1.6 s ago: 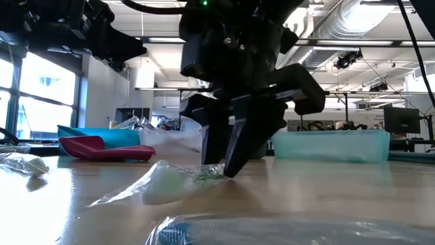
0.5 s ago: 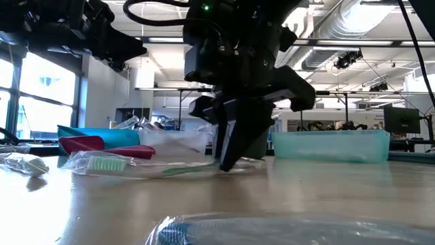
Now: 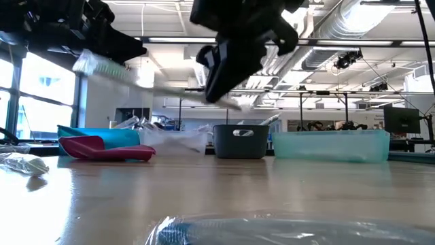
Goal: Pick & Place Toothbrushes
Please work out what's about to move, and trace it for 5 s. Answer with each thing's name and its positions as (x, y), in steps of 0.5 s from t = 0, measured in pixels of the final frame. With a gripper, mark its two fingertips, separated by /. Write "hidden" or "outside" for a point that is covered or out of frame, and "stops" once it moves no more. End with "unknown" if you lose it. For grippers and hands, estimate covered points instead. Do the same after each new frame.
green toothbrush in clear wrapper: (160, 87) (186, 67) (212, 47) (225, 60) (229, 91) (233, 121) (236, 127) (239, 131) stops
robot's right gripper: (210, 102)/(208, 102) (224, 39)/(224, 41) (232, 43)/(234, 44) (241, 63)/(243, 63) (238, 93)/(240, 94) (241, 121)/(243, 121) (242, 127)/(244, 127) (248, 128)/(255, 127) (245, 127)/(251, 126) (247, 122)/(249, 121) (249, 86)/(250, 86)

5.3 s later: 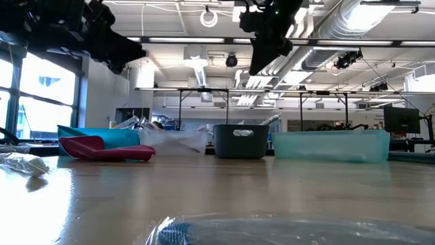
robot's right gripper: (253, 75)/(253, 75) (256, 64)/(256, 64) (276, 37)/(276, 37) outside outside outside outside outside outside outside outside

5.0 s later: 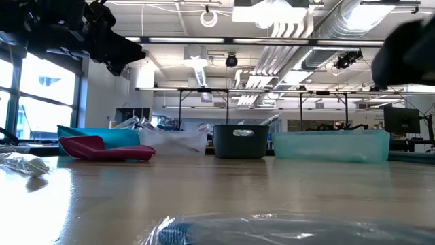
blue toothbrush in clear wrapper: (306, 235) (325, 232) (347, 211) (344, 120) hidden hidden (350, 1) (291, 64) (235, 81) (210, 73) (207, 66)
robot's left gripper: (146, 55)/(142, 49) (146, 55)/(142, 49) (146, 55)/(142, 49) (146, 55)/(142, 49) (146, 55)/(142, 49) (146, 55)/(142, 49) (148, 43)/(144, 38) (146, 54)/(142, 49) (147, 59)/(144, 52) (167, 61)/(165, 55) (191, 53)/(188, 47)
robot's right gripper: outside outside outside (384, 110)/(384, 110) outside outside outside (302, 66)/(302, 67) (240, 82)/(240, 82) (215, 76)/(215, 77) (212, 67)/(212, 67)

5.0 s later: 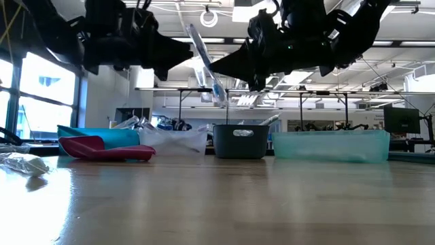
blue toothbrush in clear wrapper: (207, 65) (208, 63) (209, 64) (209, 69) (209, 68) (208, 68) (208, 68) (199, 69) (173, 64) (146, 60) (130, 75)
robot's left gripper: (193, 54)/(190, 48) (201, 61)/(199, 54) (199, 60)/(196, 53) (207, 46)/(204, 38) (215, 47)/(211, 39) (213, 45)/(213, 43) (213, 47)/(212, 46) (208, 44)/(208, 43) (185, 49)/(185, 48) (142, 32)/(142, 31) (121, 57)/(121, 56)
robot's right gripper: (212, 67)/(212, 67) (212, 62)/(212, 62) (212, 64)/(212, 64) (213, 71)/(213, 71) (213, 72)/(213, 72) (213, 71)/(213, 71) (213, 71)/(213, 71) (215, 74)/(216, 83) (216, 75)/(218, 88) (217, 78)/(219, 92) (217, 78)/(219, 92)

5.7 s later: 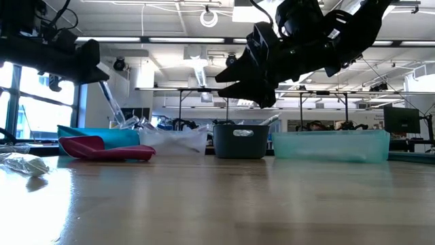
blue toothbrush in clear wrapper: (107, 95) (104, 102) (101, 108) (93, 120) (91, 133) (97, 136) stops
robot's left gripper: (107, 77)/(109, 77) (101, 93)/(103, 92) (98, 93)/(99, 93) (95, 100)/(104, 98) (92, 66)/(103, 66) (98, 75)/(108, 74) (114, 81)/(119, 78) (124, 72)/(125, 71) (123, 60)/(123, 60) (115, 54)/(115, 54) (114, 58)/(114, 58)
robot's right gripper: (217, 79)/(219, 92) (215, 76)/(218, 89) (215, 75)/(218, 89) (215, 75)/(218, 89) (214, 72)/(217, 86) (214, 72)/(217, 86) (215, 72)/(217, 86) (215, 72)/(217, 86) (215, 72)/(217, 86) (214, 70)/(216, 81) (213, 69)/(215, 80)

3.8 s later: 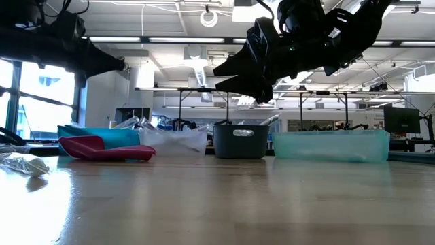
robot's left gripper: (125, 66)/(125, 66) (119, 56)/(119, 56) (113, 60)/(113, 60) (120, 56)/(120, 55) (117, 58)/(117, 58) (98, 68)/(98, 67) (96, 72)/(92, 71) (101, 77)/(86, 73) (89, 101)/(64, 101) (53, 143)/(14, 145) (35, 168)/outside

